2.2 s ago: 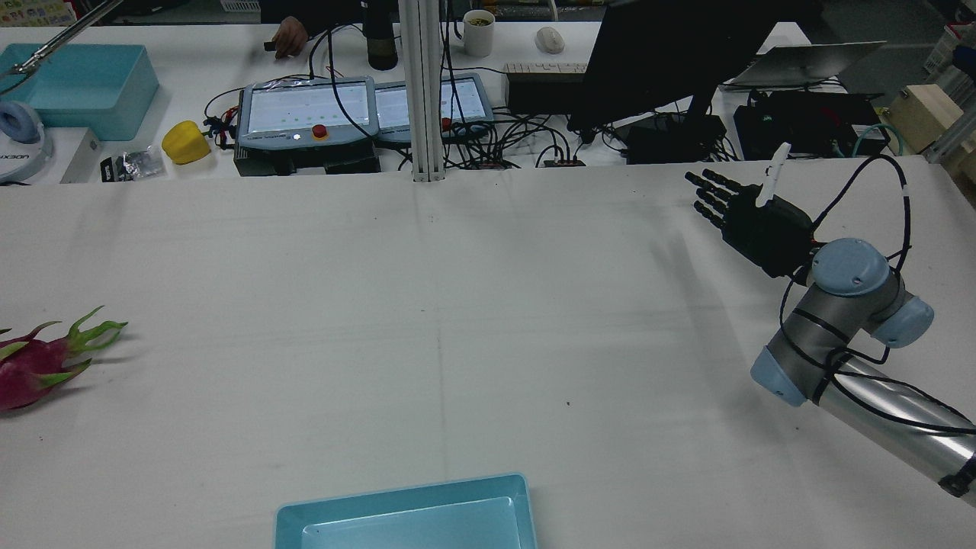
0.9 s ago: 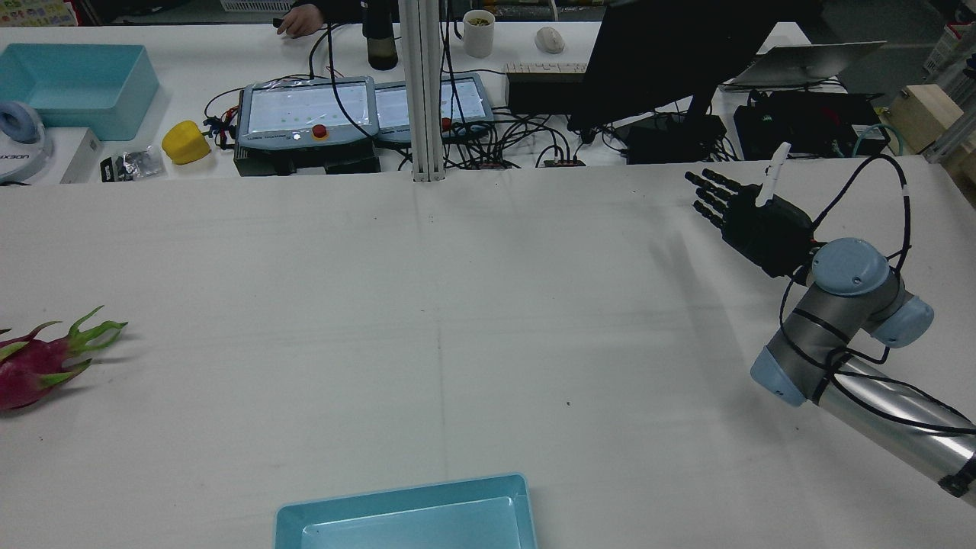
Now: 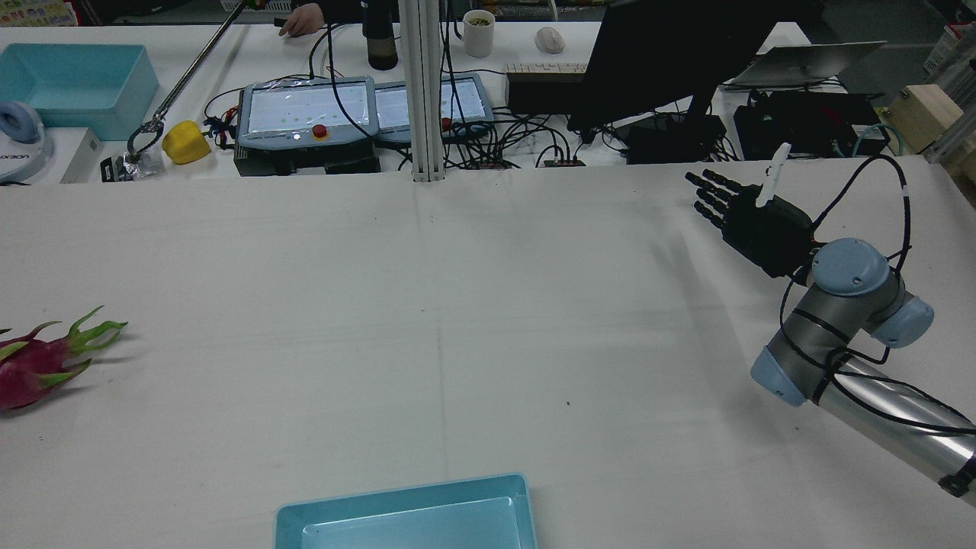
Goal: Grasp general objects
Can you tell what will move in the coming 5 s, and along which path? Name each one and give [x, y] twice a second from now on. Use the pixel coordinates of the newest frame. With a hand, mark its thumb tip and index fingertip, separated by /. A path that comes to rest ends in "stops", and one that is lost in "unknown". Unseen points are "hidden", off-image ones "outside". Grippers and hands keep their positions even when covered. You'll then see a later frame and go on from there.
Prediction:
metal reacher grabber tool: [194, 69] [165, 87] [172, 70] [180, 69] [179, 84] [179, 84] [197, 88] stops
left white robot hand: outside outside outside [47, 399]/[94, 298] [55, 374]/[98, 286] [21, 364]/[71, 276] [10, 381]/[60, 287] [30, 403]/[69, 305] [27, 395]/[75, 314] [33, 399]/[80, 318] [15, 414]/[87, 322]

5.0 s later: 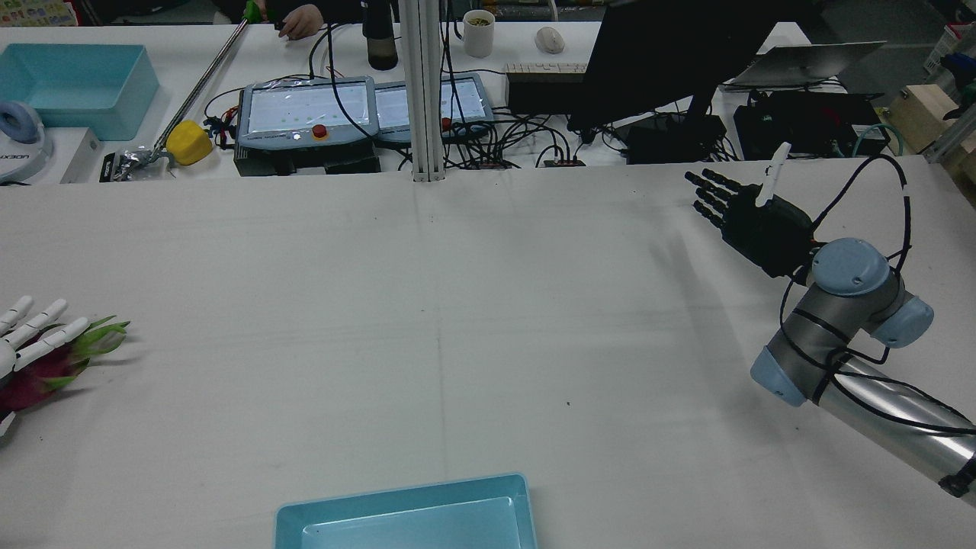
pink dragon fruit: [34, 368] [35, 369] [44, 370] [54, 372] [75, 393] [95, 427] [134, 477] [192, 535] [286, 547] [393, 547] [471, 547]
left white robot hand: [14, 415]/[87, 322] [0, 419]/[93, 334] [0, 419]/[92, 345] [0, 418]/[92, 355] [26, 440]/[108, 376] [50, 476]/[126, 405] [78, 529]/[161, 454] [131, 547]/[212, 529] [226, 547]/[308, 547] [334, 547]/[419, 544] [412, 547]/[502, 541]

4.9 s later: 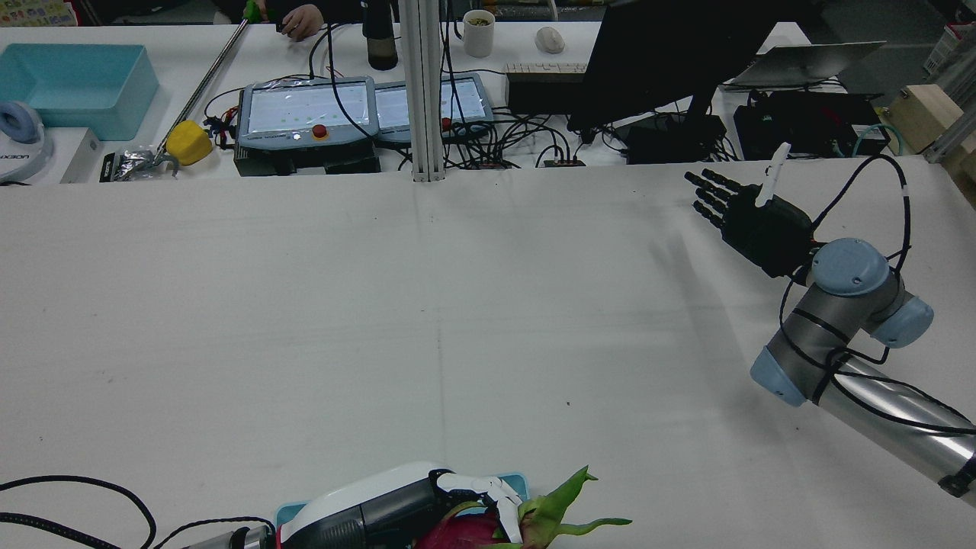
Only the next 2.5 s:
pink dragon fruit: [485, 547] [378, 544] [272, 539] [254, 547] [334, 547] [409, 547]
left white robot hand: [427, 547]/[515, 541] [313, 547]/[414, 541] [200, 547]/[313, 540] [183, 547]/[297, 547] [242, 547]/[347, 547] [290, 547]/[378, 543]

